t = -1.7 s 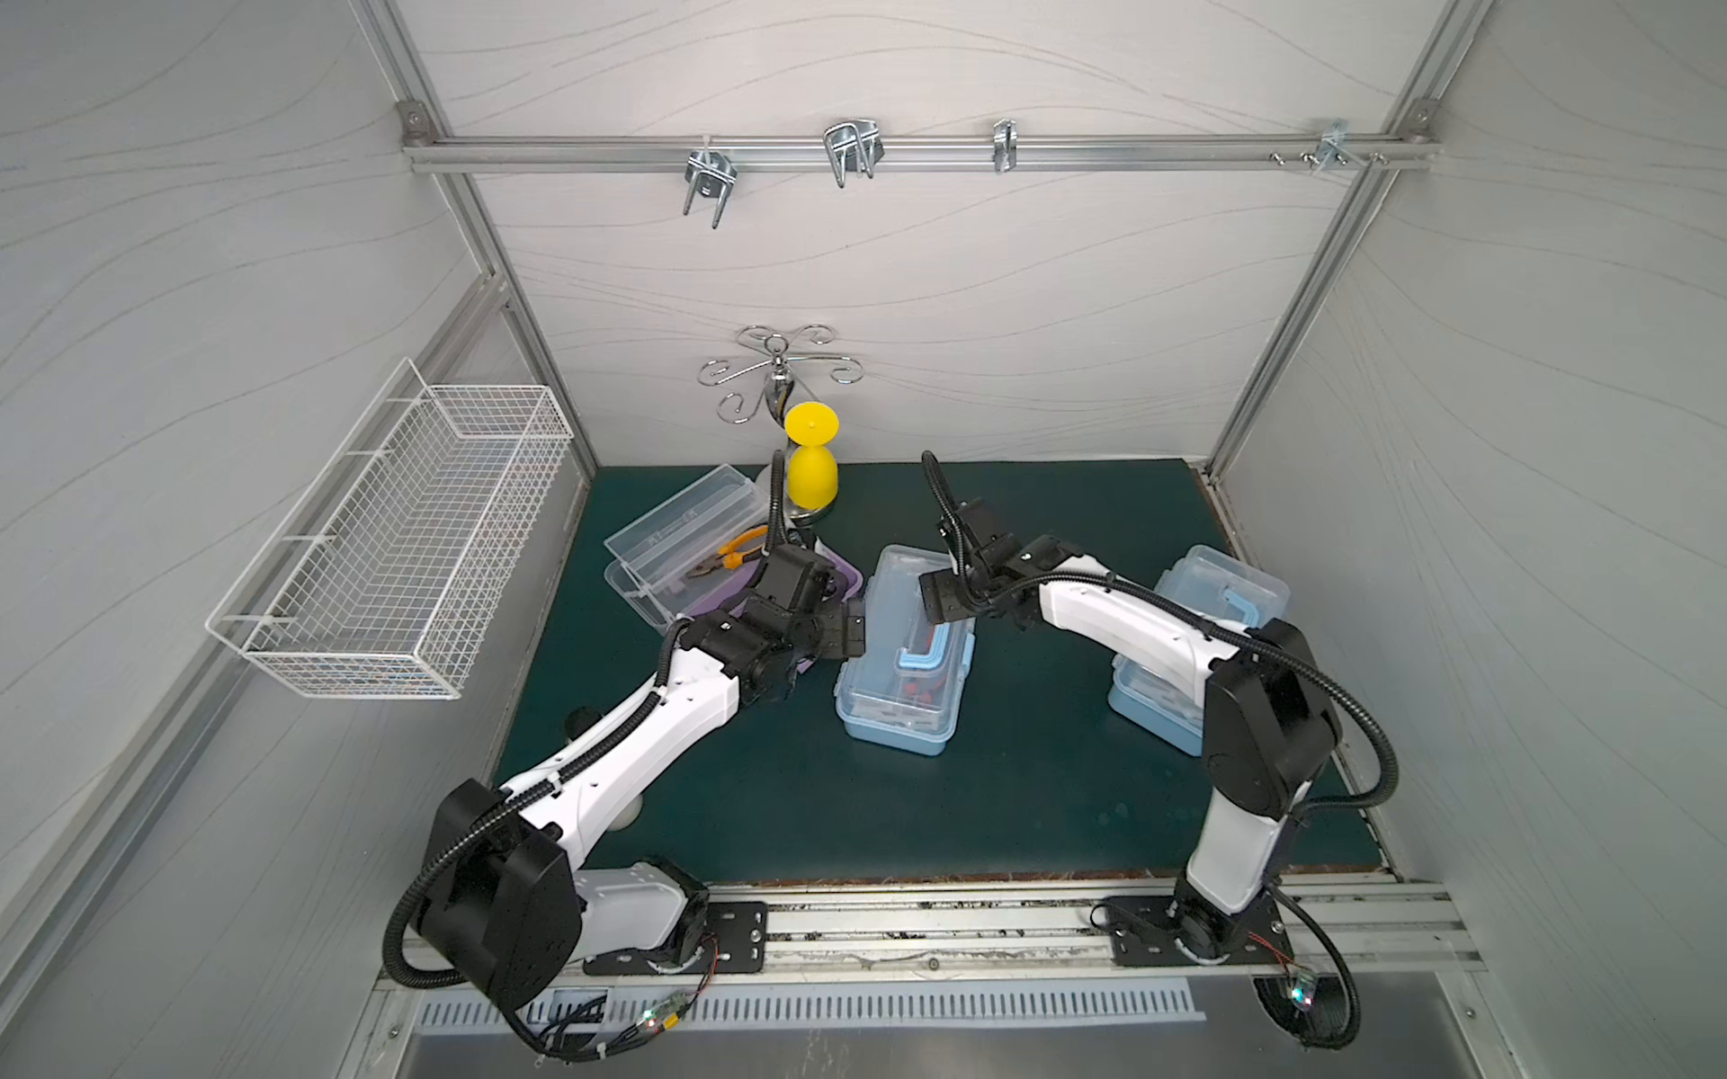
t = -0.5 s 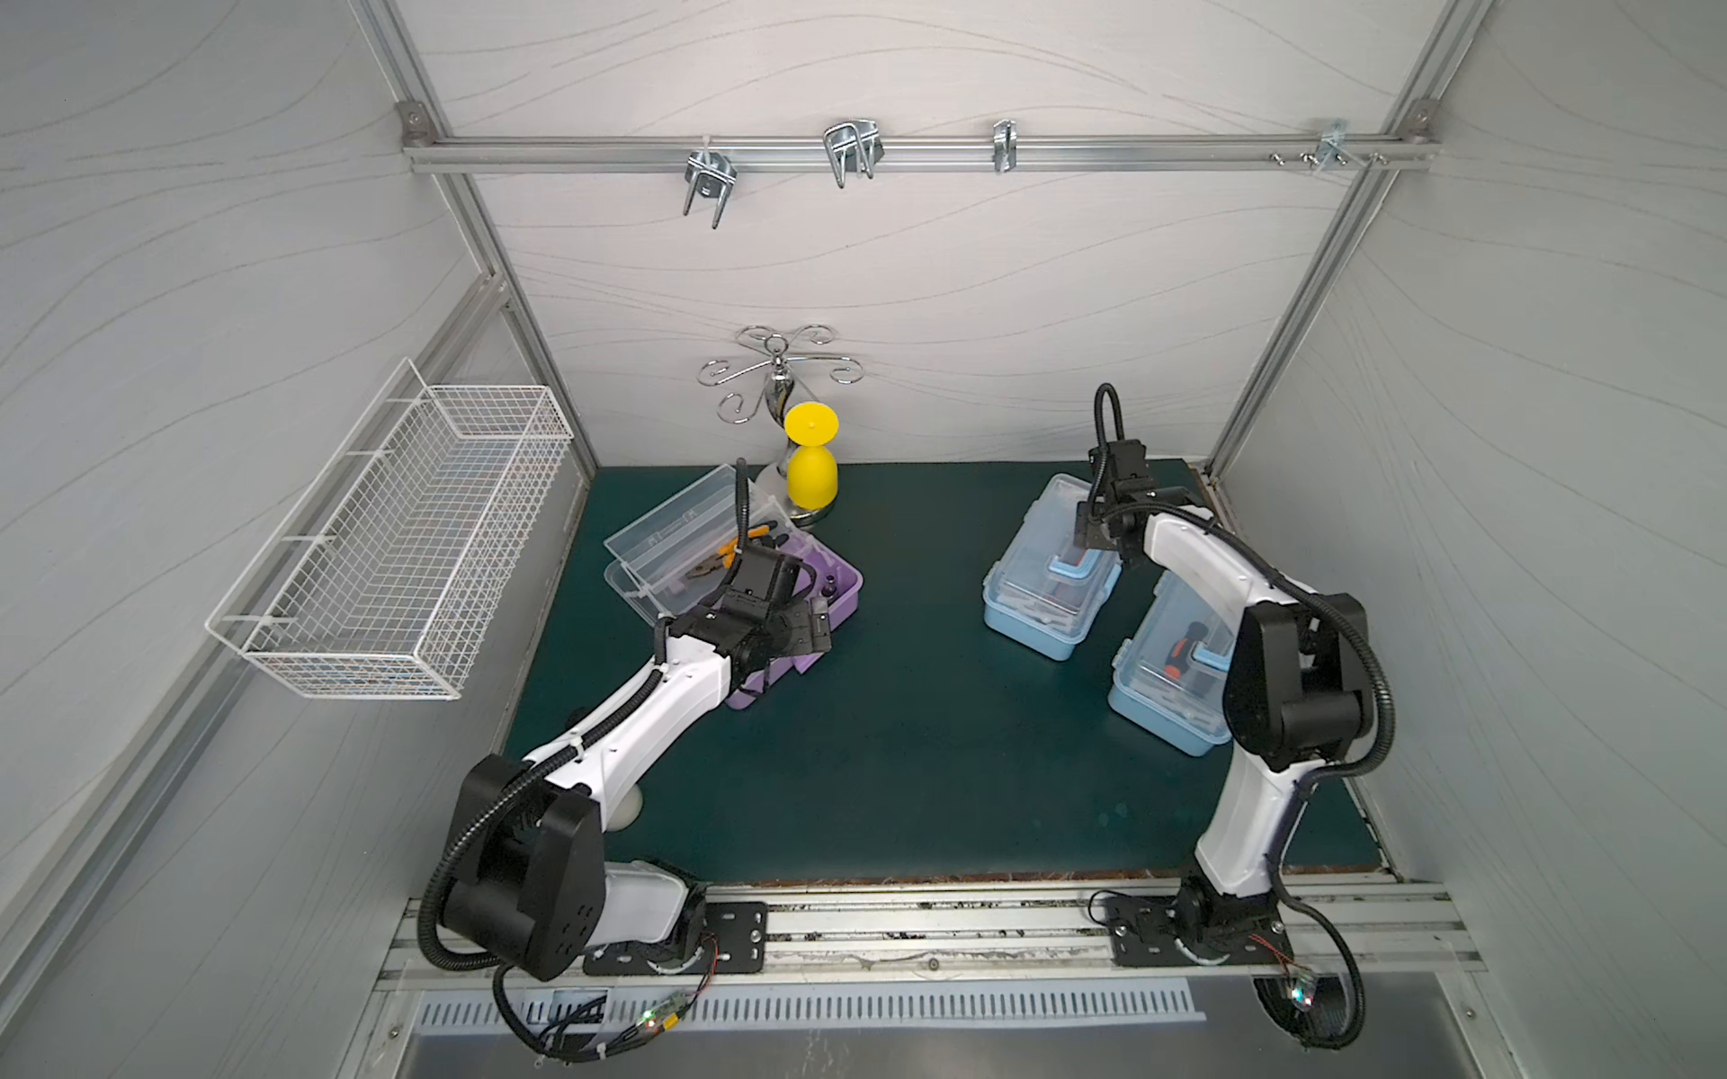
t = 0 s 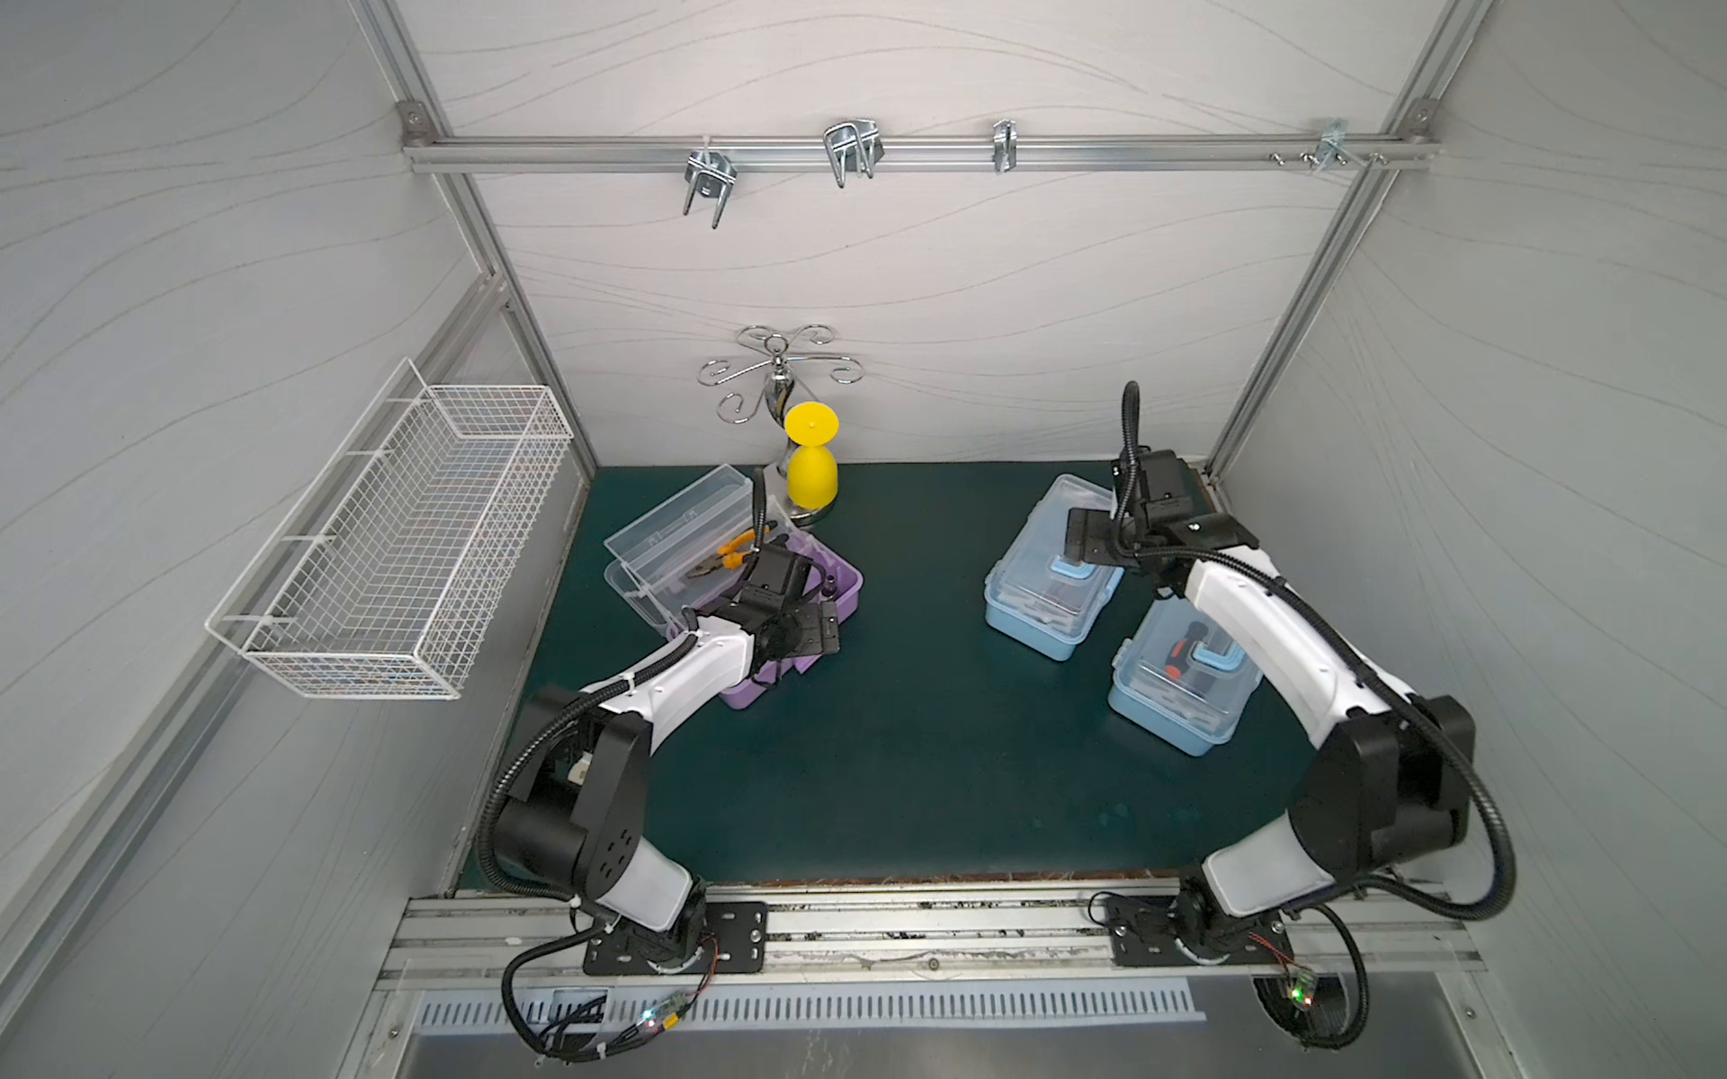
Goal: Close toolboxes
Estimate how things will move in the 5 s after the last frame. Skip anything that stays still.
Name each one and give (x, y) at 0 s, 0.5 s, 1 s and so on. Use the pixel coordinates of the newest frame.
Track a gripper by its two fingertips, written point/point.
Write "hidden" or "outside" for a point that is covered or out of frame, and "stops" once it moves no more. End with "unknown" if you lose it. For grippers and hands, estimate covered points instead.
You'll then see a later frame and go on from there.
purple toolbox with clear lid: (737, 580) (747, 603) (783, 631) (831, 655) (831, 655) (831, 655) (831, 655) (831, 655) (851, 667) (865, 674) (866, 674)
left gripper: (837, 604)/(839, 650) (886, 629)/(885, 673) (947, 657)/(941, 700) (1000, 675)/(988, 720) (969, 647)/(958, 697) (882, 599)/(883, 653) (839, 588)/(846, 642) (796, 578)/(809, 632) (796, 583)/(809, 635) (801, 595)/(815, 644) (811, 596)/(822, 642)
right gripper: (1069, 510)/(1063, 558) (1012, 570)/(1014, 620) (995, 602)/(999, 654) (1018, 602)/(1020, 655) (1020, 606)/(1024, 659) (998, 618)/(1003, 669) (966, 621)/(971, 668) (933, 623)/(939, 666) (945, 631)/(953, 676) (965, 654)/(970, 697) (957, 651)/(962, 694)

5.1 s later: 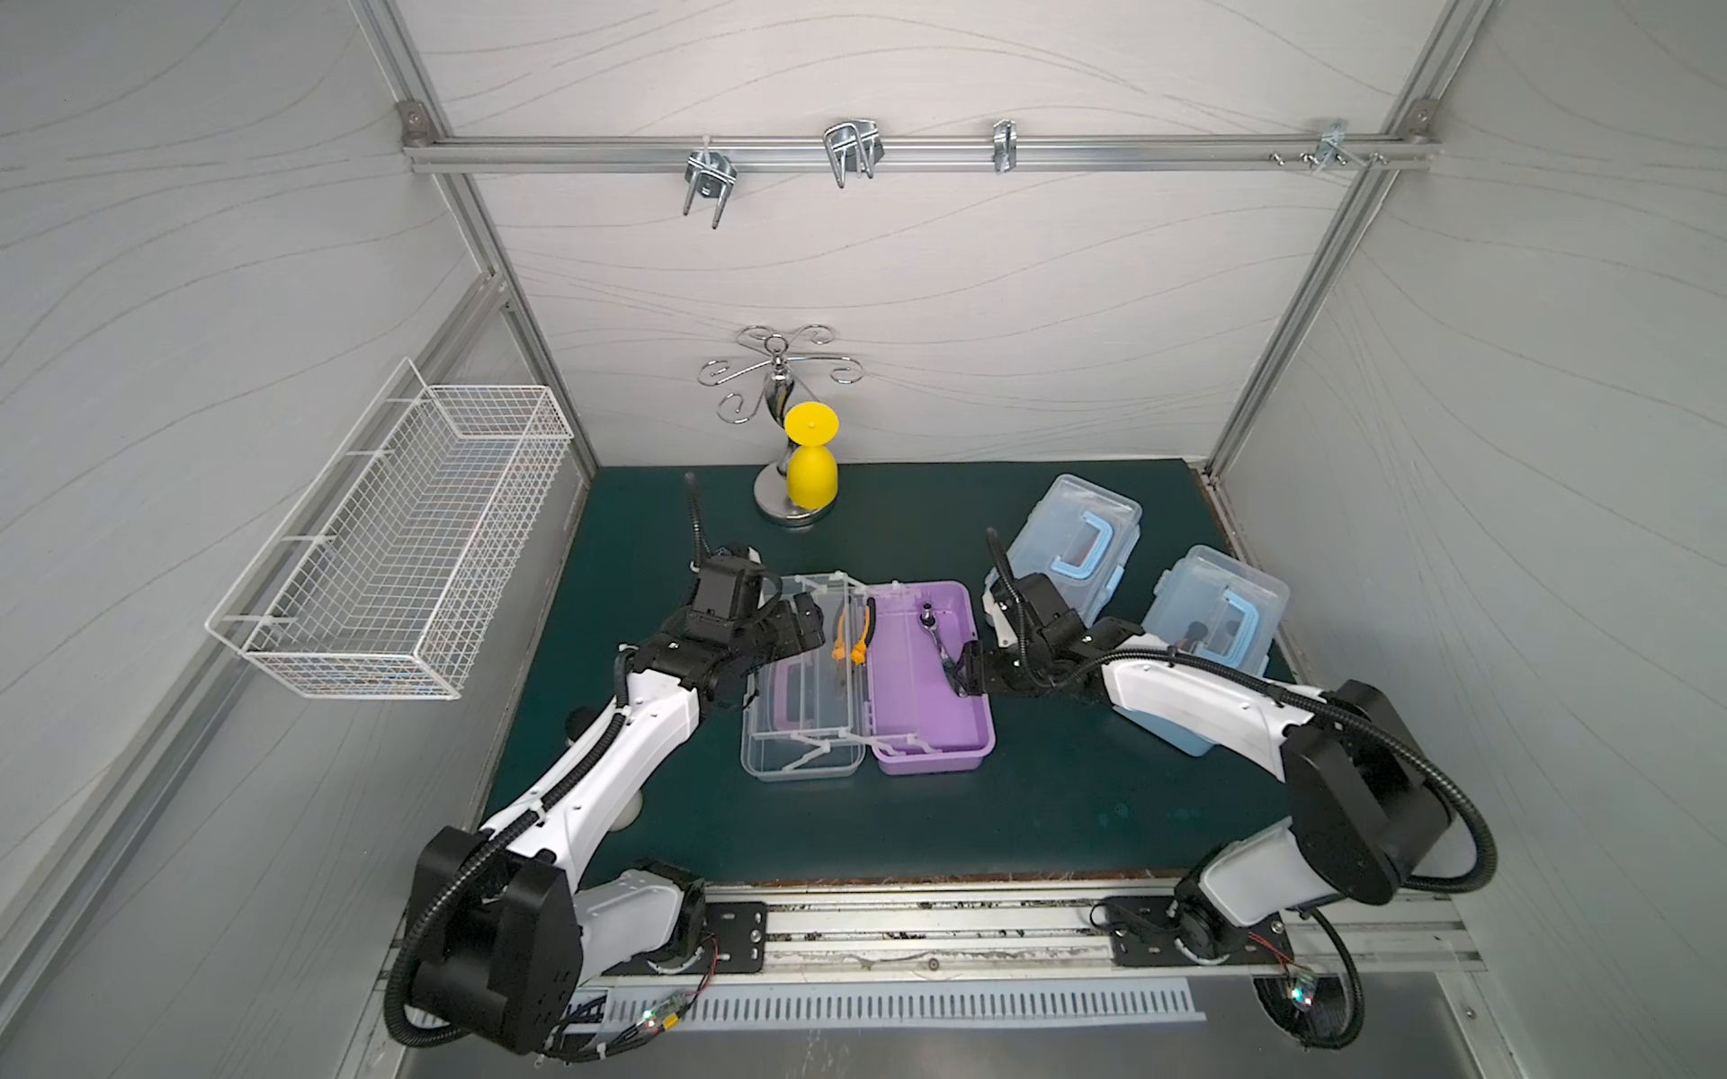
left gripper: (812, 596)/(823, 642) (821, 596)/(832, 642) (846, 593)/(854, 640) (864, 591)/(869, 641) (874, 592)/(878, 643) (879, 592)/(881, 645) (877, 588)/(879, 641) (861, 577)/(861, 633) (837, 572)/(837, 629) (847, 578)/(848, 631) (881, 582)/(877, 634)

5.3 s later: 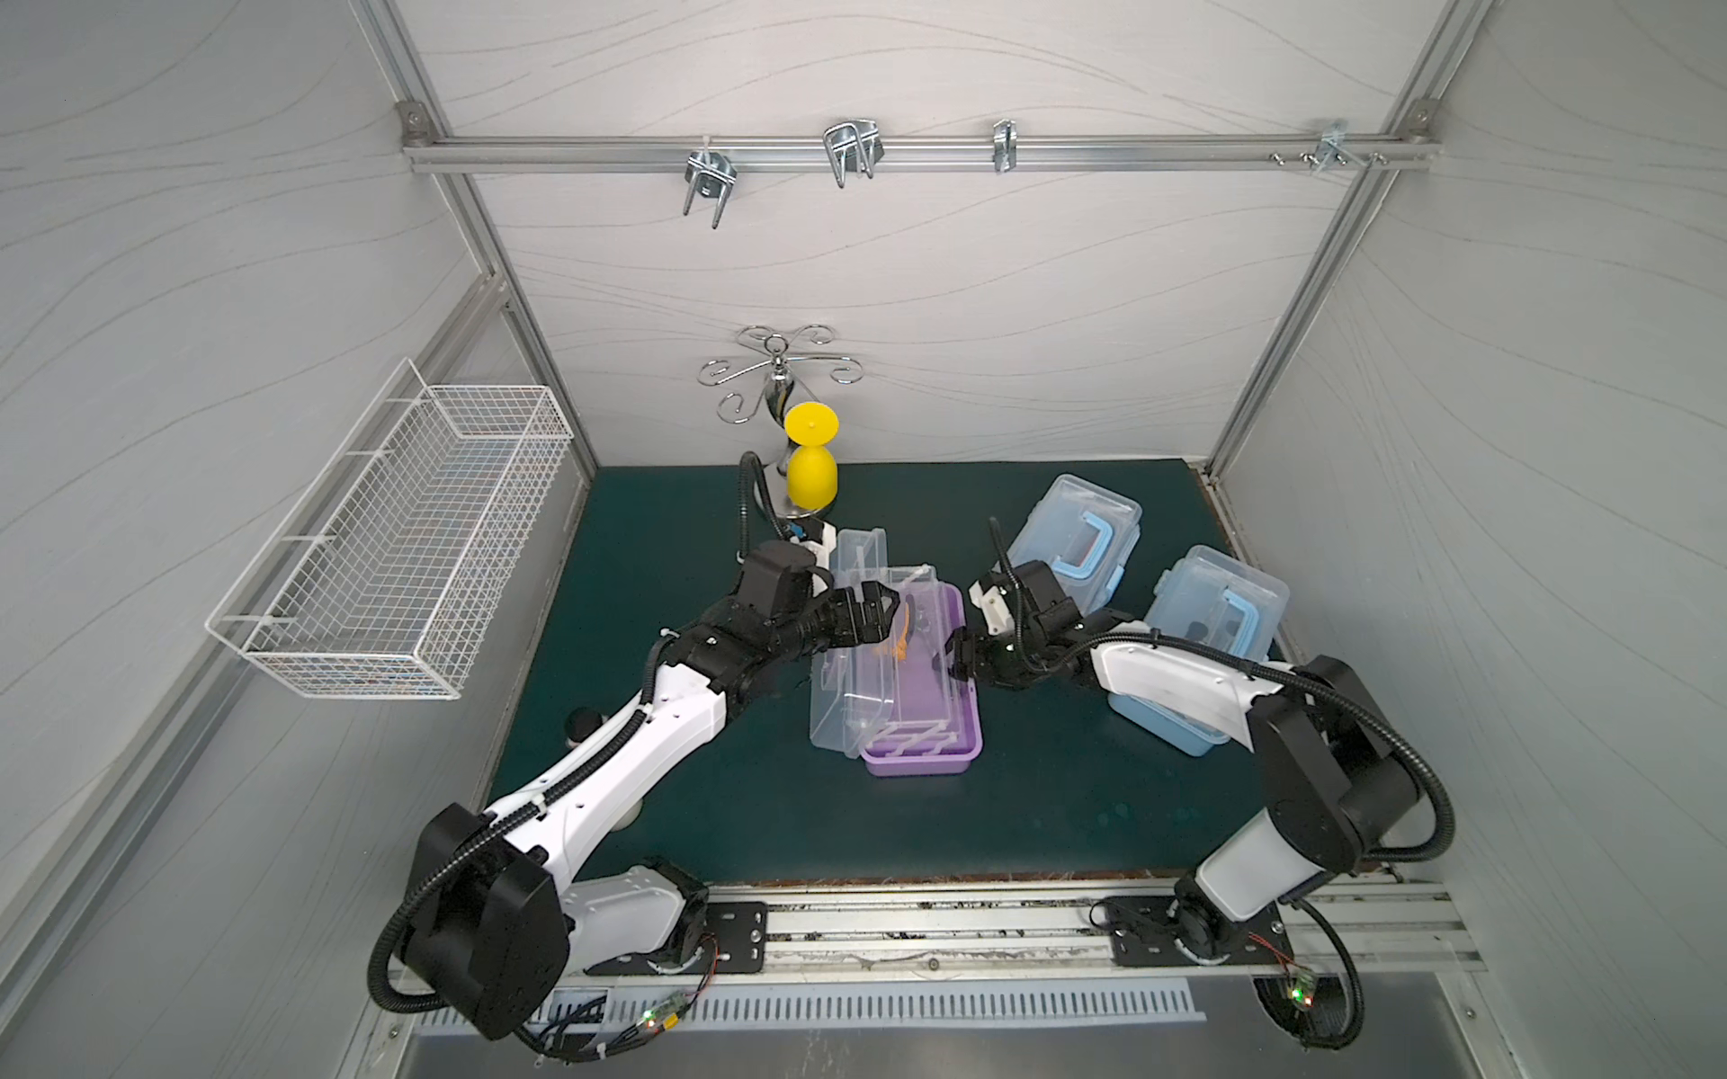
left gripper: (896, 585)/(890, 639) (918, 591)/(909, 642) (921, 597)/(910, 648) (933, 601)/(922, 653) (917, 599)/(909, 653) (915, 602)/(909, 656) (915, 613)/(909, 667) stops
right gripper: (947, 642)/(955, 682) (947, 639)/(955, 682) (944, 639)/(947, 682) (940, 639)/(943, 682) (956, 637)/(959, 677) (967, 646)/(973, 681) (948, 667)/(947, 707) (942, 685)/(942, 725) (937, 692)/(940, 733) (940, 693)/(942, 736) (955, 682)/(955, 729)

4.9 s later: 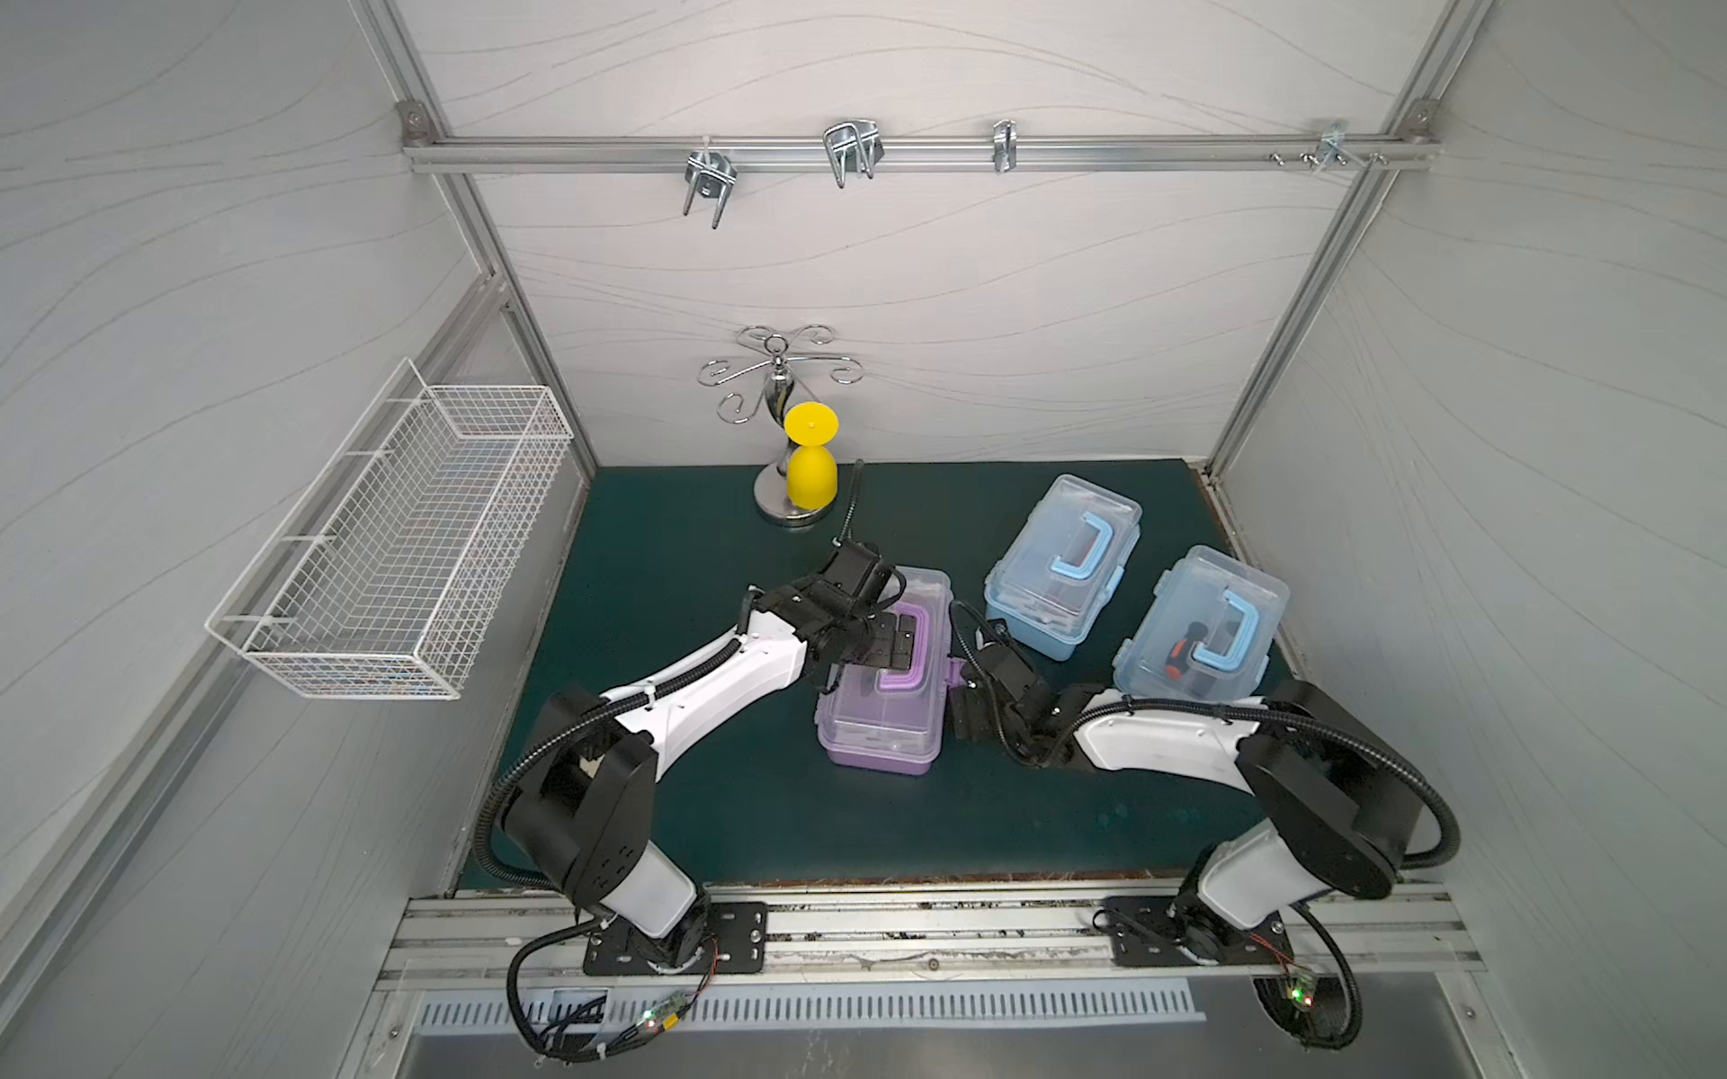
right gripper: (953, 688)/(953, 736) (964, 656)/(966, 700) (962, 657)/(973, 689) (950, 652)/(968, 681) (947, 650)/(966, 680) (943, 648)/(962, 675) (944, 653)/(962, 680) stops

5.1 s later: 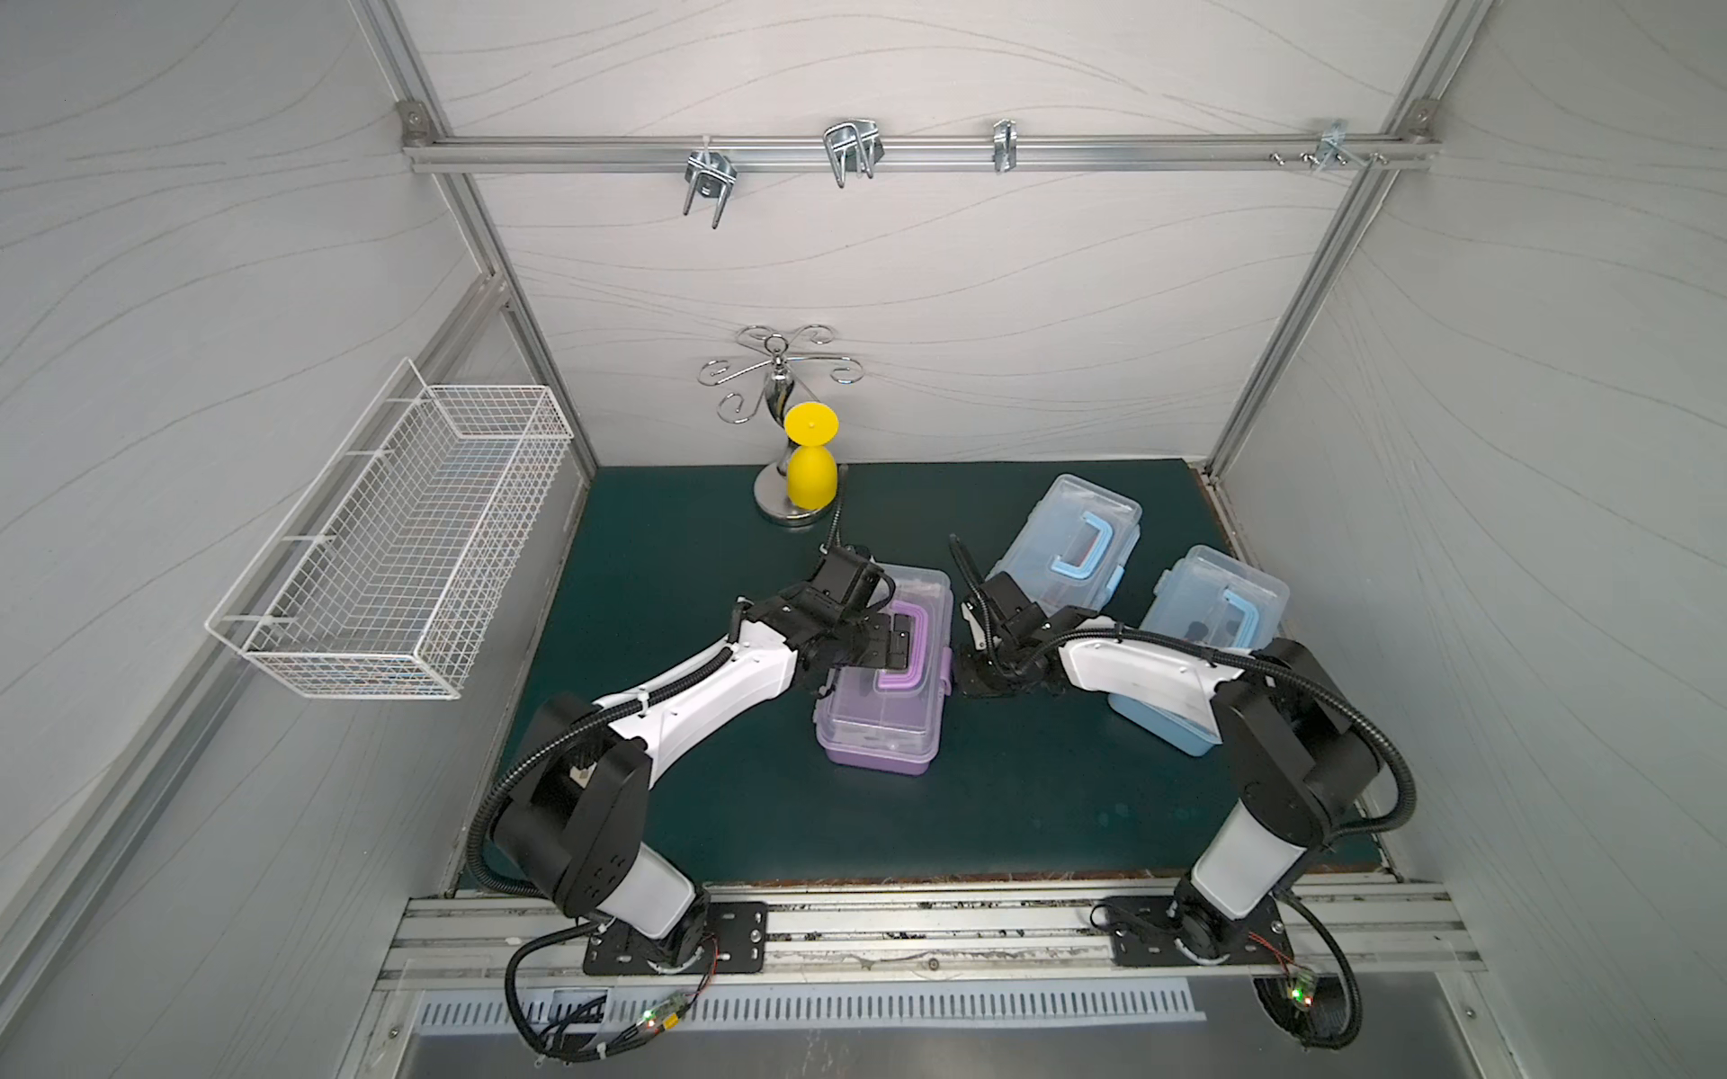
purple toolbox with clear lid: (885, 669) (885, 669) (885, 669) (880, 666) (882, 634) (899, 575) stops
blue toolbox with clear lid: (1198, 650) (1198, 650) (1198, 650) (1198, 650) (1198, 650) (1198, 650) (1198, 650) (1228, 637) (1251, 622) stops
left gripper: (909, 618)/(907, 669) (909, 612)/(907, 664) (909, 612)/(907, 664) (904, 618)/(901, 672) (874, 615)/(872, 672) (815, 629)/(815, 680) (783, 634)/(791, 674) (760, 636)/(762, 677) (750, 635)/(752, 675) (741, 641)/(744, 680) (738, 626)/(741, 664)
right gripper: (953, 655)/(958, 693) (953, 661)/(958, 696) (961, 674)/(966, 715) (915, 747)/(936, 788) (874, 707)/(893, 750) (901, 629)/(907, 672) (969, 664)/(977, 707) (1061, 628)/(1060, 676) (1079, 624)/(1077, 665) stops

